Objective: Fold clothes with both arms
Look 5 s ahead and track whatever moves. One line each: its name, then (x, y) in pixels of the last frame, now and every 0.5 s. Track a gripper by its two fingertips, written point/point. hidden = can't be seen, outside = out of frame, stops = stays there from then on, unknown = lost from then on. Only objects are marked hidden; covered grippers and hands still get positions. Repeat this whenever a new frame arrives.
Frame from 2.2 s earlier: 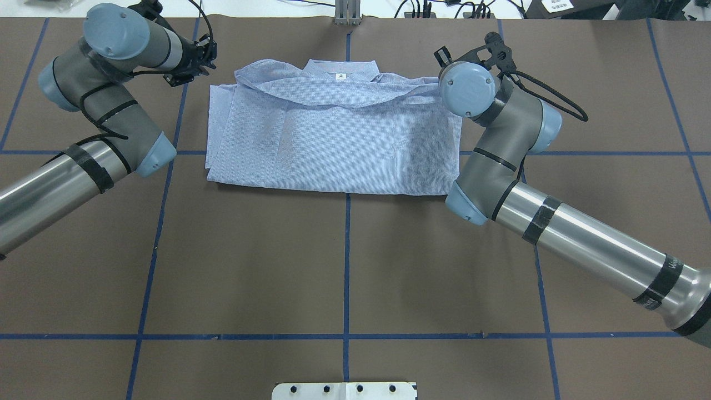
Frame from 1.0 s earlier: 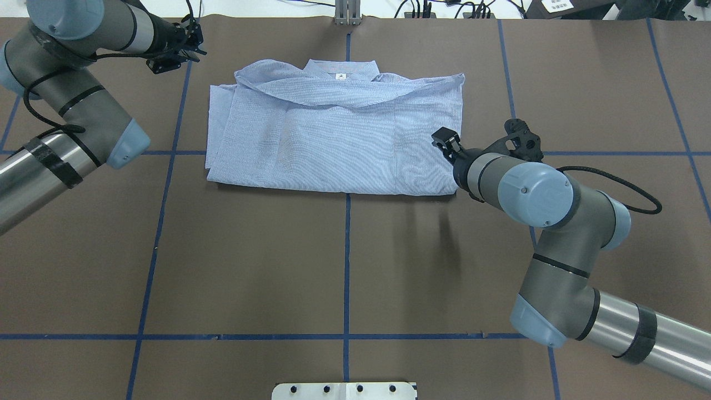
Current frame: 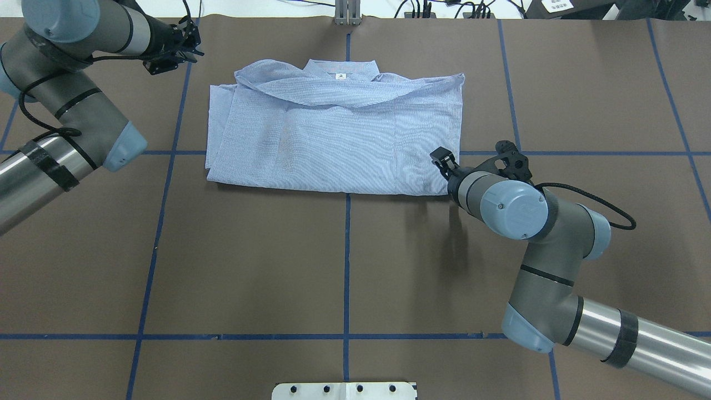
light blue striped shirt: (336, 131) (336, 131) (336, 131) (341, 136) (365, 189) (383, 246) (386, 266) stops
robot's left gripper: (195, 58)/(202, 52) (195, 58)/(201, 52) (195, 58)/(202, 52) (196, 58)/(203, 51) (205, 59)/(212, 52) (211, 75)/(219, 67) (216, 122)/(226, 112) (223, 186)/(235, 175) (234, 213)/(250, 199) (241, 212)/(256, 199) (240, 212)/(255, 200)
robot's right gripper: (436, 161)/(457, 193) (440, 163)/(459, 193) (447, 177)/(450, 181) (451, 192)/(452, 193) (451, 276)/(451, 277) (442, 370)/(443, 371) (435, 366)/(450, 379) (444, 250)/(478, 284) (449, 180)/(478, 212) (450, 175)/(479, 206) (450, 175)/(479, 206)

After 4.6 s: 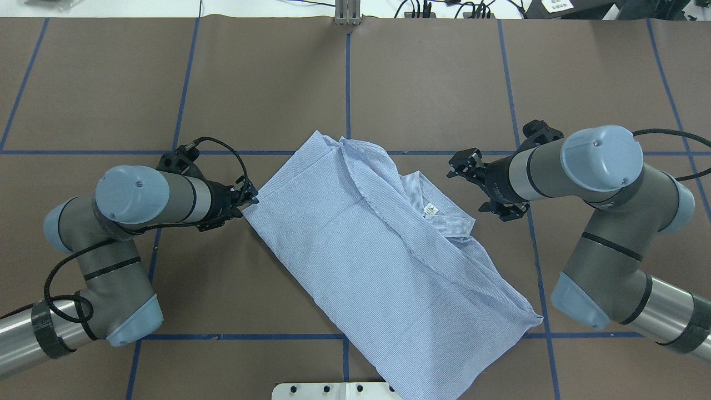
light blue striped shirt: (386, 266) (386, 266) (386, 266) (370, 256) (334, 223) (321, 205) stops
robot's left gripper: (241, 212)/(256, 199) (240, 212)/(255, 200) (244, 208)/(248, 205) (238, 187)/(239, 187) (236, 108)/(237, 107) (245, 80)/(246, 80) (239, 84)/(252, 75) stops
robot's right gripper: (450, 175)/(479, 206) (450, 175)/(479, 206) (448, 173)/(476, 203) (445, 170)/(474, 201) (439, 169)/(468, 200) (413, 176)/(442, 205) (382, 209)/(412, 238) (372, 248)/(403, 275) (373, 263)/(403, 290) (374, 270)/(403, 296) (377, 279)/(393, 294)

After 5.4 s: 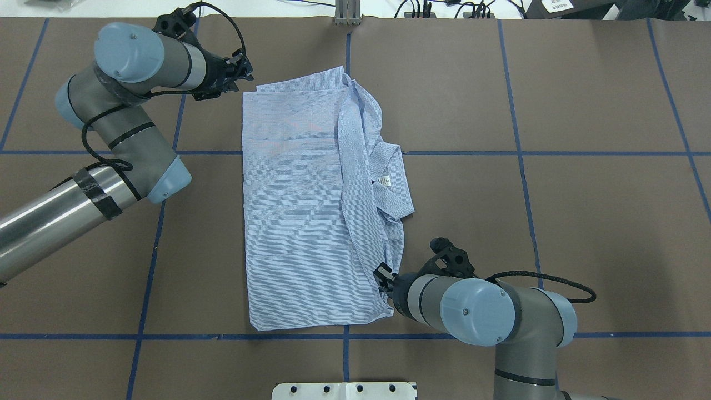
light blue striped shirt: (321, 203) (322, 205) (325, 211) (326, 214) (327, 214) (327, 214) (327, 214) (327, 215) (330, 223) (330, 206) (324, 179)
robot's left gripper: (237, 87)/(251, 77) (233, 116)/(247, 105) (222, 218)/(235, 204) (242, 303)/(255, 288) (254, 321)/(270, 305) (253, 327)/(268, 311) (256, 342)/(271, 326) (265, 337)/(266, 336) (269, 334)/(270, 333) (256, 291)/(256, 291) (242, 204)/(242, 203)
robot's right gripper: (383, 287)/(383, 288) (383, 290)/(384, 291) (389, 296)/(389, 297) (391, 300)/(392, 300) (391, 300)/(391, 301) (390, 300)/(391, 301) (390, 300)/(391, 300) (390, 300)/(390, 301) (391, 299)/(392, 300) (392, 259)/(392, 260) (386, 192)/(386, 192)

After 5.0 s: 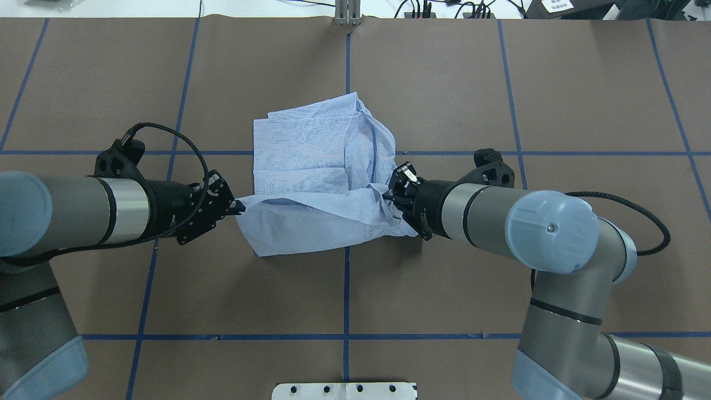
light blue striped shirt: (324, 179) (326, 172) (326, 167) (325, 161) (324, 155) stops
robot's left gripper: (242, 205)/(242, 205) (247, 143)/(247, 142) (245, 118)/(245, 118) (252, 113)/(252, 113) (248, 107)/(251, 103) (236, 96)/(243, 88) (220, 96)/(229, 89) (163, 99)/(173, 96) (48, 96)/(63, 99) outside outside
robot's right gripper: (386, 193)/(386, 194) (382, 144)/(382, 145) (372, 121)/(372, 122) (367, 114)/(367, 115) (360, 88)/(366, 103) (371, 40)/(386, 77) (395, 49)/(418, 80) (477, 65)/(509, 85) (585, 73)/(624, 80) (672, 129)/outside (708, 156)/outside

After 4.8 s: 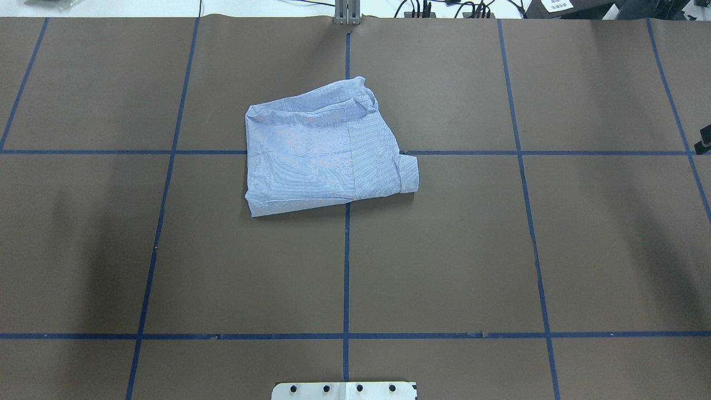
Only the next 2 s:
robot's right gripper: (698, 151)/outside outside outside outside outside

